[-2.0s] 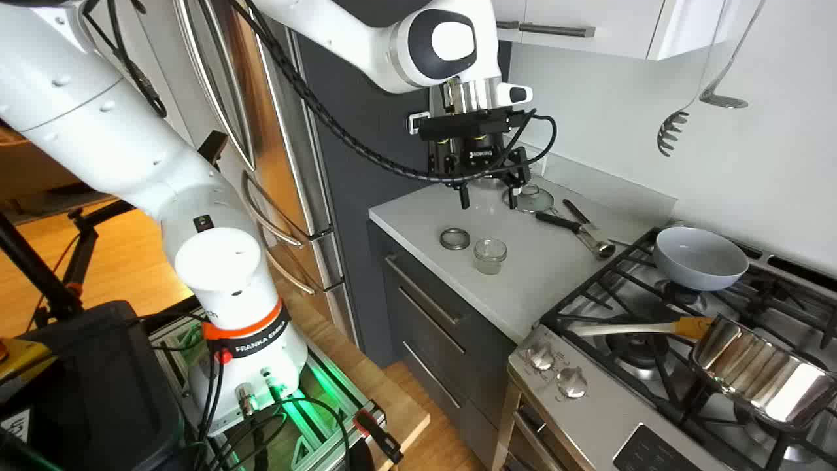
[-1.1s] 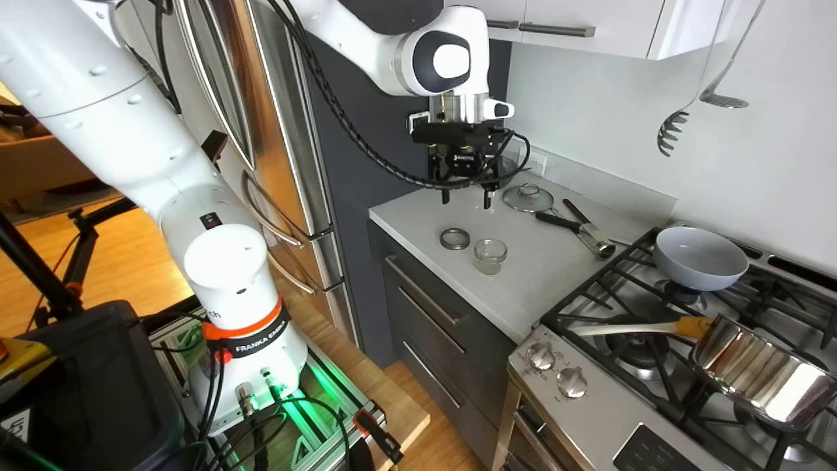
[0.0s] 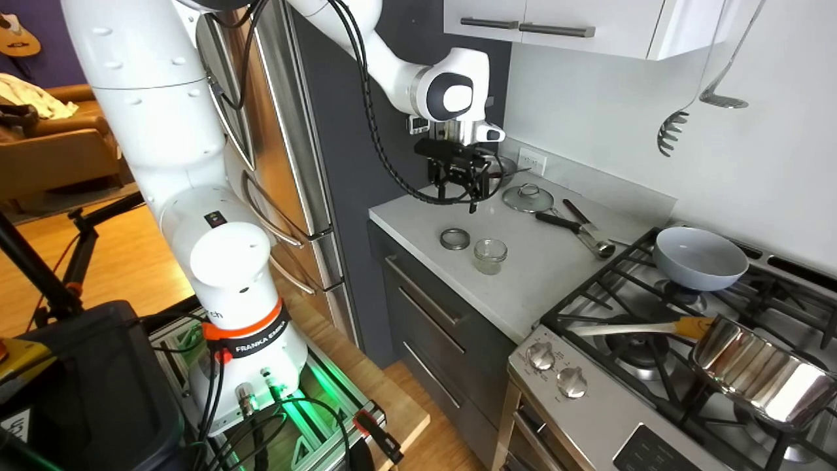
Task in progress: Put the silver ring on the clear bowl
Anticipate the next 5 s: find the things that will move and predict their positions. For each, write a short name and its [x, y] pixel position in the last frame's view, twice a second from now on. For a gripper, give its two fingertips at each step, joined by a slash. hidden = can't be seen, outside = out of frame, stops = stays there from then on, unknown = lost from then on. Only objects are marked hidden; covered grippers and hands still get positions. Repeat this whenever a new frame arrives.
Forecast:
silver ring: [454, 239] [454, 239] [454, 239] [454, 239] [454, 239] [454, 239] [454, 239] [458, 237] [462, 235] [465, 231] [471, 224]
gripper: [473, 212]/[444, 203] [483, 206]/[452, 202] [485, 205]/[453, 202] [489, 214]/[458, 212] [490, 223]/[459, 221] [492, 233]/[463, 231] [488, 237]/[465, 235] [485, 237]/[469, 236] [483, 235]/[474, 235] [481, 234]/[479, 234] [492, 223]/[489, 223]

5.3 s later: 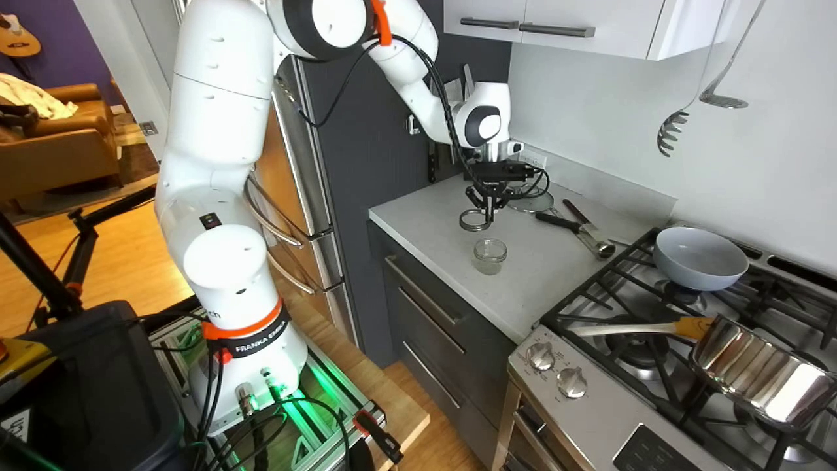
silver ring: [475, 220] [480, 230] [482, 234] [484, 239] [486, 242] stops
gripper: [493, 221]/[489, 221] [498, 231]/[494, 231] [502, 242]/[499, 242] [501, 244]/[498, 243] [503, 248]/[500, 248] stops

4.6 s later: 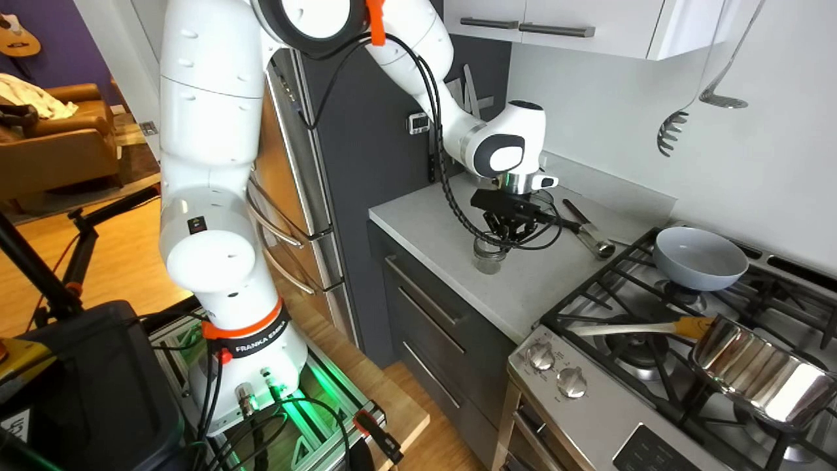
gripper: [508, 251]/[505, 250] [508, 251]/[505, 250] [507, 250]/[504, 249] [507, 250]/[503, 249] [511, 252]/[499, 247] [520, 251]/[490, 240] [522, 251]/[490, 243] [519, 253]/[486, 244] stops

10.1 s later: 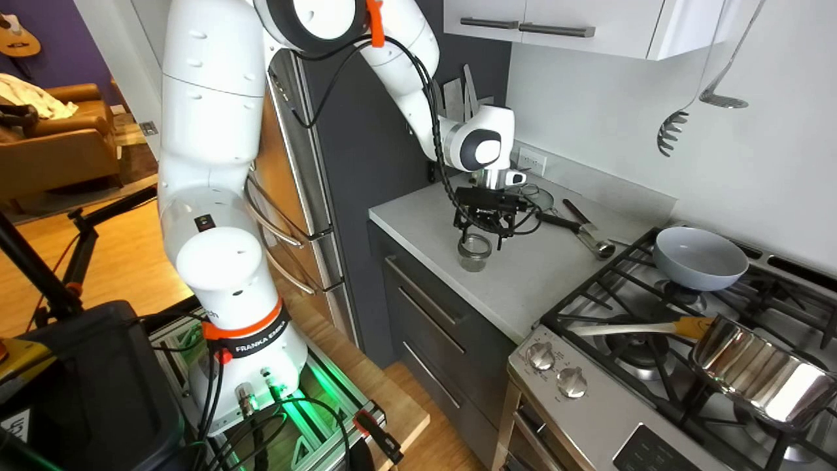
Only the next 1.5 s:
gripper: [499, 249]/[467, 243] [498, 247]/[466, 241] [498, 241]/[465, 236] [497, 228]/[463, 223]

